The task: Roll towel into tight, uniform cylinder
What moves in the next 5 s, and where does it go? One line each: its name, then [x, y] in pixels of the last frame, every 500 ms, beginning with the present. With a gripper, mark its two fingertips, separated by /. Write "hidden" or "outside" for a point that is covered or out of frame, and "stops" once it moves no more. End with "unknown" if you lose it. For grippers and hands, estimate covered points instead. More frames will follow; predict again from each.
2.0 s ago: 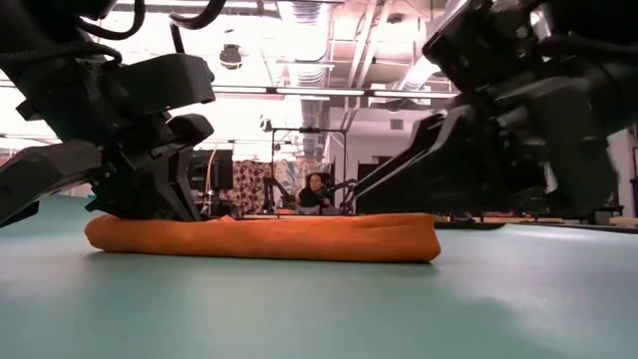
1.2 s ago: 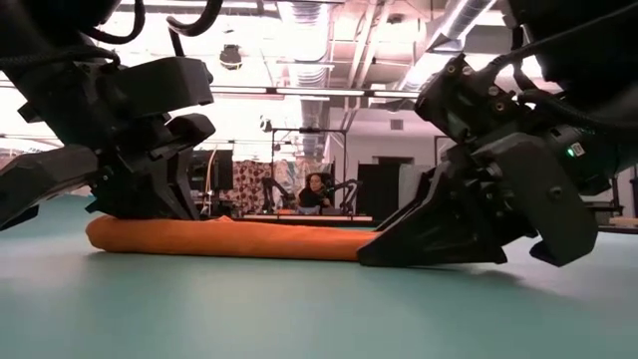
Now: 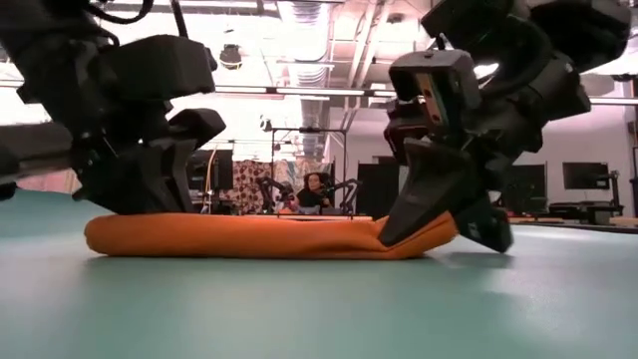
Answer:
orange towel: [271, 236] [274, 231] [280, 219] [295, 220] [305, 226] [317, 230] [326, 234] [302, 233] [309, 223] [313, 227] [304, 228]
robot's left gripper: [191, 241]/[191, 241] [192, 139]/[192, 139] [170, 102]/[170, 102] [214, 154]/[214, 154] [237, 210]/[237, 210] [242, 250]/[242, 250] [227, 284]/[227, 284] [186, 302]/[186, 302] [175, 299]/[175, 299] [172, 282]/[172, 282] [197, 213]/[197, 213]
robot's right gripper: [389, 248]/[392, 252] [386, 239]/[390, 245] [383, 222]/[388, 228] [398, 197]/[404, 205] [416, 209]/[422, 217] [411, 205]/[416, 213] [421, 226]/[426, 233] [438, 227]/[443, 234] [452, 224]/[456, 229] [444, 235]/[448, 240] [440, 234]/[444, 239]

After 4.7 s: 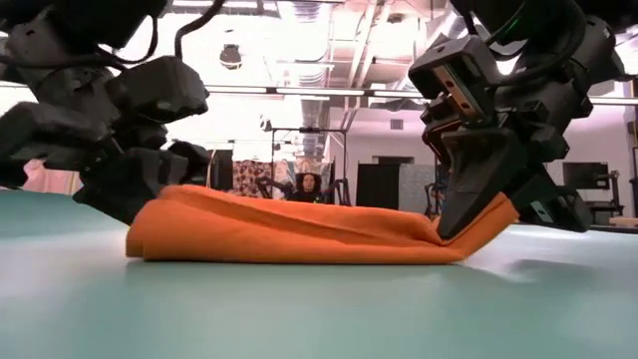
orange towel: [311, 229] [300, 227] [288, 225] [277, 222] [270, 222] [235, 227] [211, 230] [206, 230] [201, 230] [206, 232] [211, 233]
robot's left gripper: [175, 253]/[175, 253] [201, 212]/[201, 212] [211, 214]/[211, 214] [217, 217]/[217, 217] [225, 211]/[225, 211] [231, 209]/[231, 209] [201, 100]/[201, 100] [149, 227]/[149, 227] [150, 129]/[150, 129] [126, 235]/[126, 235] [106, 250]/[106, 250]
robot's right gripper: [443, 237]/[447, 242] [421, 222]/[424, 227] [389, 199]/[392, 204] [382, 203]/[385, 208] [379, 197]/[381, 202] [355, 221]/[357, 226] [352, 258]/[355, 262] [350, 257]/[353, 260] [352, 259]/[355, 263] [353, 259]/[355, 263] [336, 210]/[343, 228]

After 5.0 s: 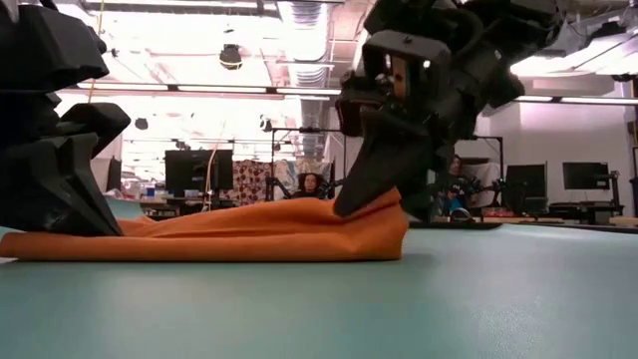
orange towel: [211, 233] [215, 233] [215, 232] [215, 232] [215, 234] [236, 236] [236, 237] [230, 238] [222, 239] [217, 240] [213, 240]
robot's left gripper: [106, 250]/[106, 250] [105, 252]/[105, 252] [109, 249]/[109, 249] [112, 247]/[112, 247] [117, 241]/[117, 241] [165, 176]/[165, 176] [151, 245]/[151, 245] [105, 268]/[105, 268] [136, 240]/[136, 240] [143, 235]/[143, 235] [142, 238]/[142, 238]
robot's right gripper: [336, 210]/[343, 228] [319, 192]/[325, 200] [320, 200]/[322, 201] [307, 206]/[308, 206] [324, 249]/[324, 249] [367, 278]/[367, 278] [369, 280]/[370, 279] [375, 283]/[376, 282] [354, 224]/[355, 223] [382, 114]/[378, 115] [346, 228]/[338, 201]

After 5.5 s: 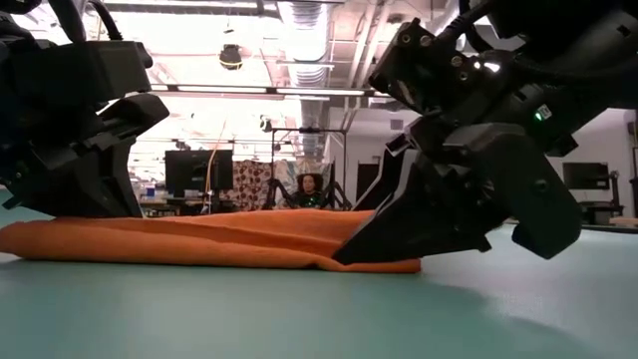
orange towel: [209, 240] [209, 238] [208, 237] [209, 237] [208, 237] [225, 232] [227, 232] [259, 234] [266, 226] [268, 221] [267, 217]
robot's left gripper: [141, 239]/[141, 239] [144, 238]/[144, 238] [138, 242]/[138, 242] [135, 243]/[135, 243] [132, 245]/[132, 245] [161, 196]/[161, 196] [211, 226]/[211, 226] [213, 255]/[213, 255] [211, 256]/[211, 256] [249, 210]/[249, 210] [245, 93]/[245, 93]
robot's right gripper: [363, 311]/[357, 274] [354, 181]/[346, 165] [340, 270]/[335, 234] [347, 243]/[337, 206] [361, 283]/[349, 250] [380, 294]/[373, 275] [386, 290]/[384, 288] [424, 312]/[422, 310] [408, 249]/[407, 251] [387, 212]/[387, 214] [383, 204]/[383, 207]

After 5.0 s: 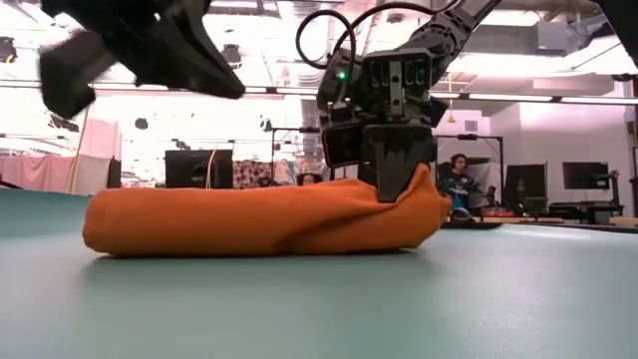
orange towel: [267, 217] [253, 214] [233, 222] [239, 221] [244, 221] [250, 222] [245, 226] [248, 227] [254, 227] stops
robot's left gripper: [245, 93]/[245, 93] [211, 101]/[211, 101] [176, 108]/[176, 108] [175, 174]/[175, 174] [144, 198]/[144, 198] [181, 210]/[181, 210] [167, 216]/[167, 216] [144, 235]/[144, 235] stops
robot's right gripper: [383, 204]/[383, 207] [363, 201]/[363, 203] [350, 231]/[351, 233] [355, 223]/[355, 225] [362, 221]/[363, 223] [359, 223]/[360, 225] [349, 239]/[351, 249] [341, 236]/[343, 243] [352, 231]/[349, 235] [348, 226]/[344, 229] [343, 200]/[329, 212]

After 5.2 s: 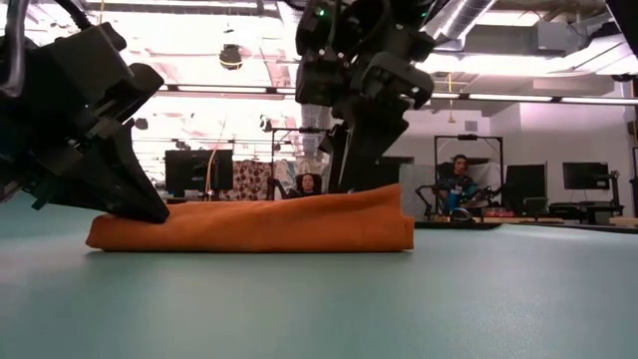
orange towel: [257, 223] [257, 223] [257, 223] [264, 223] [275, 222] [277, 222] [276, 222] [274, 224] [273, 225] [273, 224] [263, 232]
robot's left gripper: [144, 240]/[144, 240] [140, 238]/[140, 238] [139, 238]/[139, 238] [138, 237]/[138, 237] [145, 226]/[145, 226] [146, 225]/[146, 225] [144, 228]/[144, 228] [142, 229]/[142, 229] [141, 229]/[141, 229] [139, 232]/[139, 232] [138, 233]/[138, 233]
robot's right gripper: [342, 188]/[329, 199] [322, 203]/[321, 203] [338, 236]/[338, 236] [377, 264]/[377, 263] [383, 262]/[383, 261] [357, 156]/[357, 156] [355, 181]/[355, 181] [347, 204]/[347, 204] [340, 212]/[340, 212] [345, 134]/[345, 134] [350, 215]/[350, 215]

